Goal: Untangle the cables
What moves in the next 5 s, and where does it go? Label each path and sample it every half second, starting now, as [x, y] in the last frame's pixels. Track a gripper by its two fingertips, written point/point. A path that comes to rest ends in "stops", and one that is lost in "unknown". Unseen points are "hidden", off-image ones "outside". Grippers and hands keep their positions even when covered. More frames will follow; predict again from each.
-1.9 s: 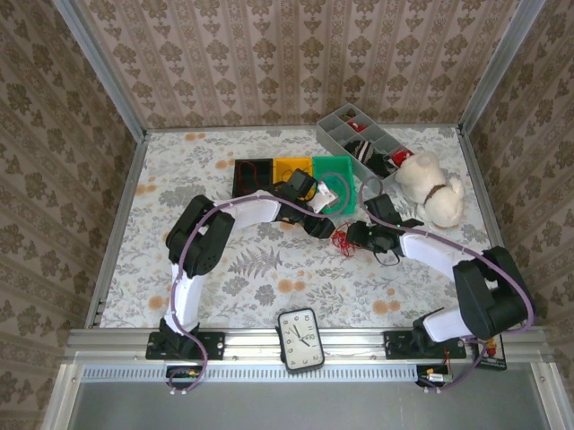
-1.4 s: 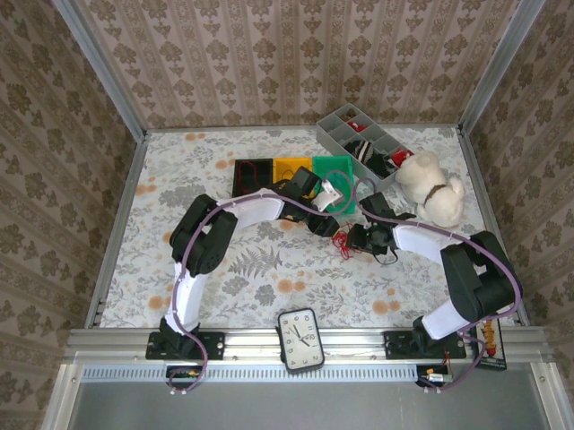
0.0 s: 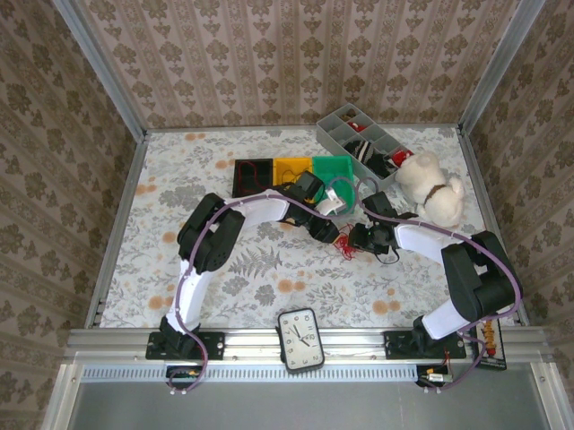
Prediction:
red cable: [343, 242] [338, 234] [332, 226] [313, 212] [279, 192] [261, 184] stops
red cable: [345, 246] [339, 240] [333, 234] [330, 231] [329, 231] [329, 231] [329, 231] [331, 231] [328, 233] [295, 202] [262, 172]
red cable: [347, 245] [343, 239] [338, 234] stops
robot's left gripper: [333, 233]/[337, 239] [335, 235]/[335, 235] [324, 208]/[324, 208] [321, 222]/[321, 222] [255, 172]/[256, 172] [287, 183]/[301, 190] [312, 225]/[320, 232] [321, 234]/[322, 235] [323, 235]/[323, 235] [304, 212]/[304, 212] [254, 179]/[254, 179]
robot's right gripper: [353, 242]/[363, 245] [353, 242]/[363, 245] [354, 242]/[364, 245] [354, 228]/[365, 231] [351, 232]/[362, 234] [349, 234]/[360, 236] [350, 234]/[360, 236] [349, 234]/[360, 236] [340, 233]/[351, 236] [345, 235]/[347, 236] [350, 235]/[352, 235]

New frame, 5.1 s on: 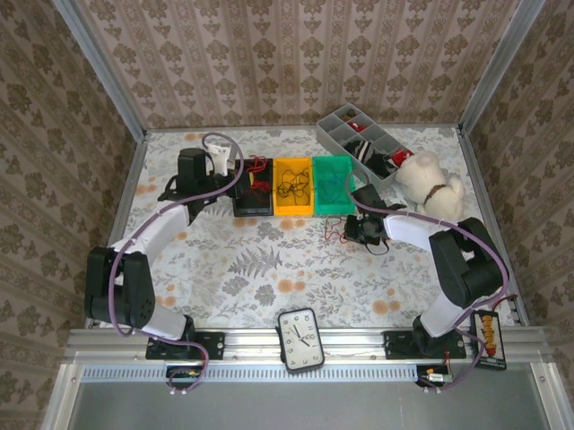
red cable: [256, 166] [255, 173] [254, 178] [254, 179] [254, 179] hidden [254, 179] stops
red cable: [336, 230] [337, 233] [337, 234] [335, 234] [342, 234] [331, 204] [284, 175] [258, 178] [257, 184] stops
robot's left gripper: [252, 176]/[252, 176] [242, 170]/[257, 169] [286, 192]/[299, 199] [318, 229]/[328, 242] [326, 232]/[330, 237] [327, 226]/[327, 226] [266, 169]/[266, 169] [242, 175]/[260, 172] [178, 181]/[210, 173] [141, 226]/[172, 217] [161, 204]/[192, 200]
robot's right gripper: [351, 235]/[352, 236] [353, 238]/[356, 239] [339, 243]/[346, 243] [345, 230]/[356, 233] [350, 232]/[360, 235] [350, 232]/[360, 235] [353, 231]/[363, 235] [354, 228]/[364, 232] [398, 206]/[415, 213] [394, 201]/[426, 206] [388, 196]/[419, 198]

